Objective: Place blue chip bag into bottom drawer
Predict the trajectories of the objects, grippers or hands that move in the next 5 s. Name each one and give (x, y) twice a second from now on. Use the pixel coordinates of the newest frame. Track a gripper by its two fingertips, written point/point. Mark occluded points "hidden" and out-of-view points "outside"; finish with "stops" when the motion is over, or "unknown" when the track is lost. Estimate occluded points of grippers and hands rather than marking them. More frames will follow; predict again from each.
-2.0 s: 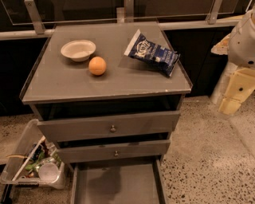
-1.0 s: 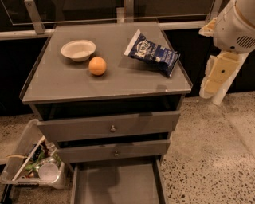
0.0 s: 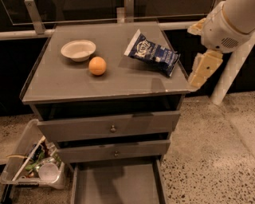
blue chip bag: (152, 53) (152, 53) (152, 53) (152, 53) (152, 53) (152, 53) (152, 53) (151, 54) (153, 58) (155, 61) (157, 60)
robot gripper: (191, 89)/(188, 30) (182, 81)/(183, 26) (173, 76)/(176, 24) (165, 69)/(168, 22) (159, 67)/(160, 25) (154, 71)/(155, 31) (151, 75)/(152, 39) (150, 78)/(151, 46) (149, 73)/(149, 51) (149, 67)/(149, 54) (149, 66)/(149, 53)

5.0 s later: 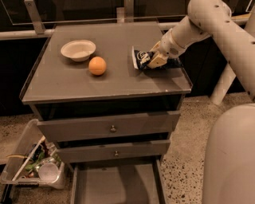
blue chip bag: (157, 60) (157, 61) (162, 61) (167, 65) (169, 80) (172, 96) (168, 122) (162, 125) (149, 137) (143, 150) (140, 157)
robot gripper: (149, 66)/(149, 53) (149, 67)/(150, 54) (152, 66)/(153, 52) (155, 70)/(156, 54) (157, 86)/(158, 69) (159, 101)/(160, 84) (155, 127)/(156, 110) (150, 131)/(151, 113) (139, 142)/(140, 126) (133, 156)/(133, 140) (130, 163)/(131, 148)

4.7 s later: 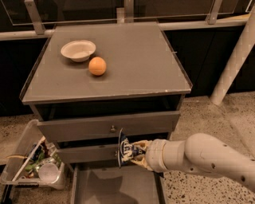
blue chip bag: (141, 155) (140, 158) (139, 160) (138, 162) (136, 166) (135, 169) (139, 171) (139, 172) (137, 174) (133, 180) (130, 187)
robot gripper: (131, 160)/(131, 145) (130, 164)/(131, 149) (130, 166)/(131, 152) (130, 167)/(130, 153) (129, 171)/(129, 157) (129, 174)/(129, 162) (132, 175)/(132, 163) (132, 176)/(133, 165) (130, 179)/(131, 167) (127, 185)/(128, 174) (124, 190)/(124, 180)

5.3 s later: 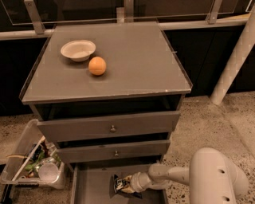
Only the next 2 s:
blue chip bag: (128, 186) (126, 181) (126, 179) (125, 181) (125, 183)
robot gripper: (122, 190)/(122, 180) (121, 185)/(121, 175) (120, 183)/(121, 173) (120, 185)/(121, 173) (119, 190)/(121, 172)

